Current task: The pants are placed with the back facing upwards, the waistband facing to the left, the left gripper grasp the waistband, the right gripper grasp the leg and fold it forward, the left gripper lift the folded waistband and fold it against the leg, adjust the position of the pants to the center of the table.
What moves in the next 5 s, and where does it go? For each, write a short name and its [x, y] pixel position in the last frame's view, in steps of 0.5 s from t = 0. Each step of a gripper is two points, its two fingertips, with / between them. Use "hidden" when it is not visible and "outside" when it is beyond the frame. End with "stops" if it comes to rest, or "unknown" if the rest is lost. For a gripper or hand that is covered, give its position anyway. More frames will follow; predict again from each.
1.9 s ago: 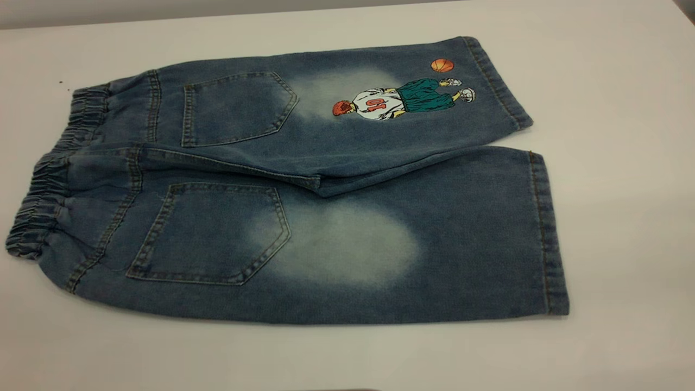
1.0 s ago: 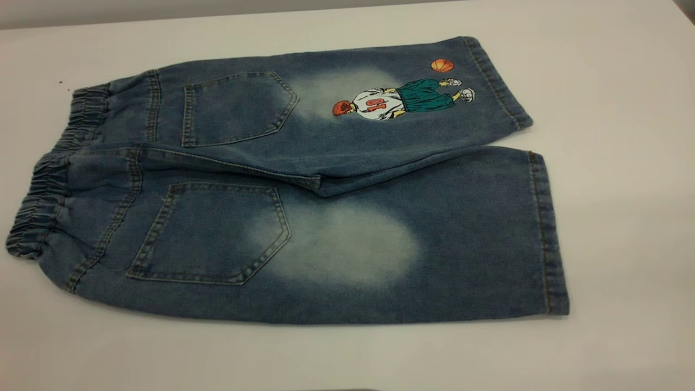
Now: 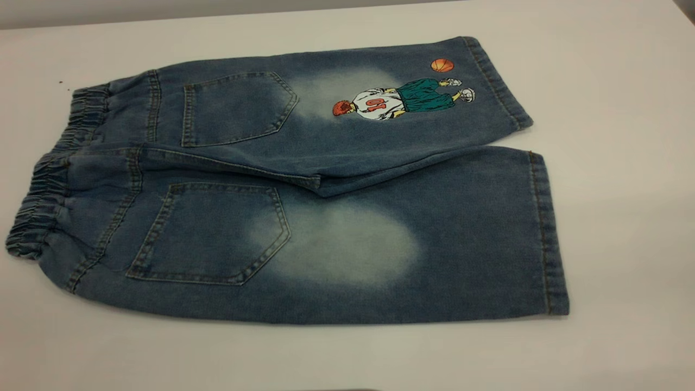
left gripper: outside outside outside [41, 234]/[0, 252] [57, 235]/[16, 251] [66, 229]/[31, 241] [52, 214]/[32, 221] [46, 200]/[37, 204] [63, 194]/[56, 198] stops
right gripper: outside outside outside outside outside outside outside [548, 244]/[619, 278] [499, 317]/[569, 345] [464, 296]/[522, 332] [468, 289]/[485, 302]

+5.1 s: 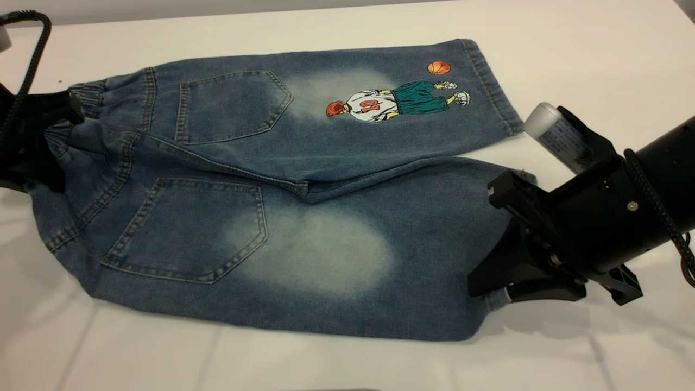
blue denim pants: [288, 192] [274, 189] [275, 151] [276, 113] [269, 97] [262, 92] [261, 93] stops
left gripper: [62, 191]/[54, 194] [52, 187]/[45, 190] [65, 127]/[59, 132] [78, 67]/[73, 73] [88, 26]/[83, 35] [84, 34]/[81, 42] [91, 39]/[88, 46] [95, 46]/[92, 53] [104, 32]/[101, 40] [80, 0]/[102, 25] [57, 6]/[72, 26]
right gripper: [470, 288]/[480, 296] [418, 234]/[427, 241] [411, 135]/[418, 141] [404, 36]/[409, 40] [412, 9]/[416, 17] [412, 25]/[419, 34] [433, 41]/[437, 50] [443, 51]/[444, 63] [437, 44]/[439, 62] [412, 8]/[420, 35] [365, 1]/[387, 30]

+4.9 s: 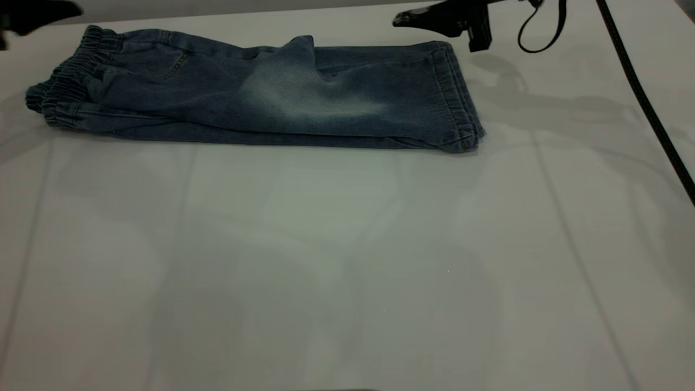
blue denim pants: [256, 92] [256, 92] [259, 91] [261, 91] [262, 90] [264, 90] [278, 91] [296, 86] [310, 87] [324, 94] [337, 100]
left gripper: [54, 0]/[82, 12] [67, 24]/[43, 69] [80, 53]/[53, 99] [93, 83]/[64, 130] [100, 92]/[73, 138] [102, 80]/[82, 123] [110, 76]/[104, 93] outside outside outside outside
right gripper: [375, 0]/[393, 22] [338, 3]/[367, 54] [337, 5]/[367, 56] [337, 8]/[367, 58] [337, 9]/[367, 59] [337, 9]/[367, 60] [312, 9]/[346, 56] [267, 33]/[311, 71] [273, 43]/[321, 72] [308, 37]/[356, 60] [344, 30]/[391, 47]

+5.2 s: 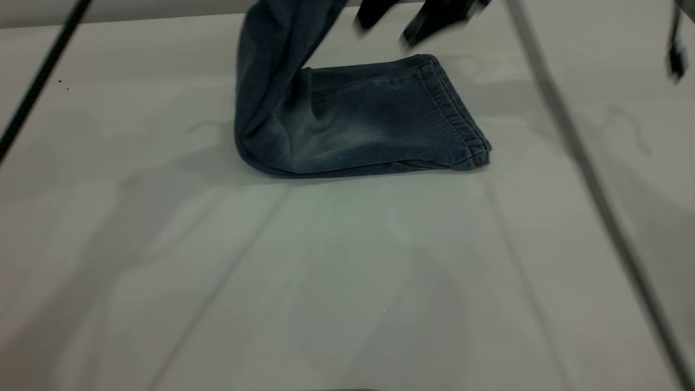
blue denim pants: [342, 103] [356, 105] [369, 112] [376, 121] [376, 121] [364, 139] [343, 162] stops
right gripper: [358, 27]/[405, 42] outside outside outside [357, 121]/[416, 111] [353, 156]/[409, 144] [331, 162]/[389, 147] outside outside outside outside

